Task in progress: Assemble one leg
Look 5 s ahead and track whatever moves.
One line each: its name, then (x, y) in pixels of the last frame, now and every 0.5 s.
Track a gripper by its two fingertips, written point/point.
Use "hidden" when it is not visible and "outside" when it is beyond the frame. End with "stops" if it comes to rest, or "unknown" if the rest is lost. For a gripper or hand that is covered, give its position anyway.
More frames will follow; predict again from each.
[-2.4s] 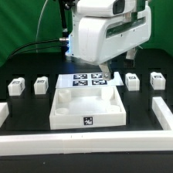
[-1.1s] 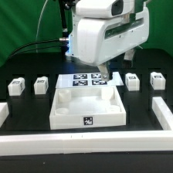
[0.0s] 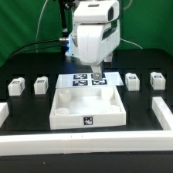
white square tabletop: (88, 107) (88, 107) (88, 107) (88, 107) (88, 107) (88, 106) (88, 106) (88, 107) (104, 112) (121, 116) (122, 117)
gripper: (100, 78)/(108, 70) (99, 77)/(99, 70) (95, 82)/(92, 74) (90, 88)/(88, 78) (91, 93)/(90, 83) (91, 93)/(91, 89) (91, 92)/(91, 91) (91, 92)/(91, 91) (104, 97)/(104, 95) (120, 100)/(120, 99) (124, 102)/(123, 98)

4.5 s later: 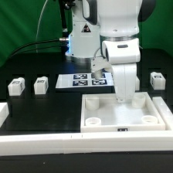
gripper: (120, 100)/(120, 99) (124, 102)/(123, 98) (124, 106)/(121, 95) (125, 104)/(121, 93) (121, 85)/(120, 76) (117, 85)/(123, 77) (114, 81)/(135, 75) (133, 76)/(156, 72) (150, 73)/(171, 69) (145, 72)/(167, 69) (144, 73)/(166, 71)

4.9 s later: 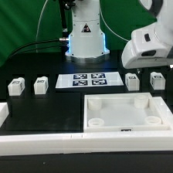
white table leg with tags: (158, 81) (158, 81) (158, 81) (158, 81) (157, 81) (156, 81) (147, 61) (146, 55) (149, 58) (151, 59) (149, 61)
gripper: (143, 72)/(166, 70) (146, 77)/(169, 75) (145, 80)/(166, 78) (147, 83)/(169, 82) (152, 83)/(163, 82) (153, 83)/(162, 82) (145, 66)/(156, 65) (142, 57)/(153, 56) (145, 60)/(156, 58) (146, 53)/(158, 51) (144, 51)/(157, 49)

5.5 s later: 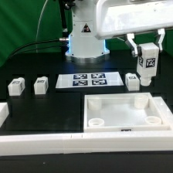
white table leg with tags: (148, 63) (149, 71) (150, 75) (148, 78) (154, 86) (155, 93) (155, 98) (155, 102) (154, 104) stops
gripper: (141, 55)/(154, 53) (141, 62)/(155, 60) (143, 66)/(156, 64) (141, 69)/(155, 67) (146, 77)/(161, 74) (147, 87)/(161, 84) (148, 89)/(162, 86) (148, 95)/(162, 92) (146, 97)/(160, 94) (139, 98)/(167, 92) (138, 97)/(168, 91)

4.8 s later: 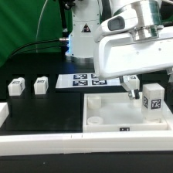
gripper: (139, 98)/(169, 92) (137, 91)/(167, 86) (135, 90)/(165, 83) (136, 90)/(166, 81) (137, 92)/(168, 84) (137, 96)/(168, 88) (144, 95)/(162, 89) (146, 94)/(161, 90) (145, 93)/(160, 93) (147, 92)/(158, 96) (143, 91)/(163, 97)

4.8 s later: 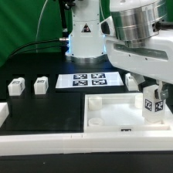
gripper: (146, 92)/(159, 96) (140, 91)/(169, 96) (138, 95)/(171, 91) (141, 97)/(171, 89) (147, 96)/(165, 90) (148, 95)/(163, 91) (147, 94)/(163, 93) (151, 92)/(162, 96) (157, 92)/(163, 97) (153, 90)/(170, 100) (143, 93)/outside

